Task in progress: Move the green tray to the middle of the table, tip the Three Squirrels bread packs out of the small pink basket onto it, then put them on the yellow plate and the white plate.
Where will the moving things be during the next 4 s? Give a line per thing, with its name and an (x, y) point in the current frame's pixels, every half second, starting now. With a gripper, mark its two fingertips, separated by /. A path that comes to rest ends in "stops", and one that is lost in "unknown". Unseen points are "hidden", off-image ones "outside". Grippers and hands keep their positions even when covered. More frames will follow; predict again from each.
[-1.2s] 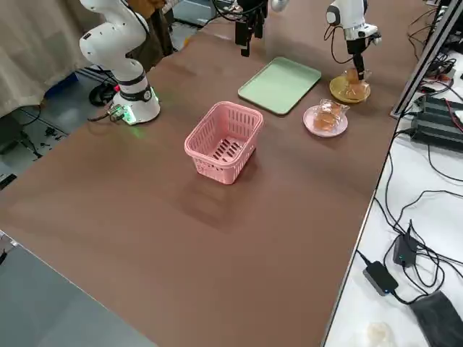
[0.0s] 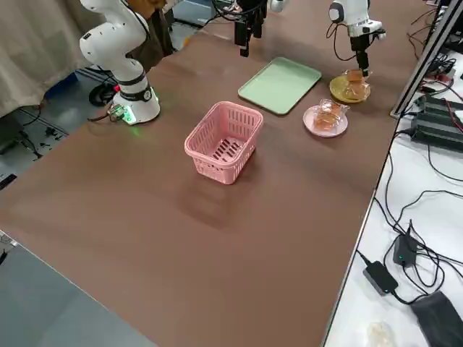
robot's left gripper: (366, 75)/(362, 70) (366, 75)/(362, 70) (367, 74)/(363, 69) (368, 74)/(363, 69) (369, 71)/(364, 67) (369, 65)/(363, 60) (377, 38)/(375, 31) outside outside
robot's right gripper: (245, 55)/(257, 38) (244, 55)/(256, 38) (244, 55)/(256, 38) (244, 55)/(256, 38) (244, 55)/(256, 38) (244, 55)/(256, 37) (244, 55)/(256, 38) (247, 42)/(260, 25) (239, 44)/(255, 29)

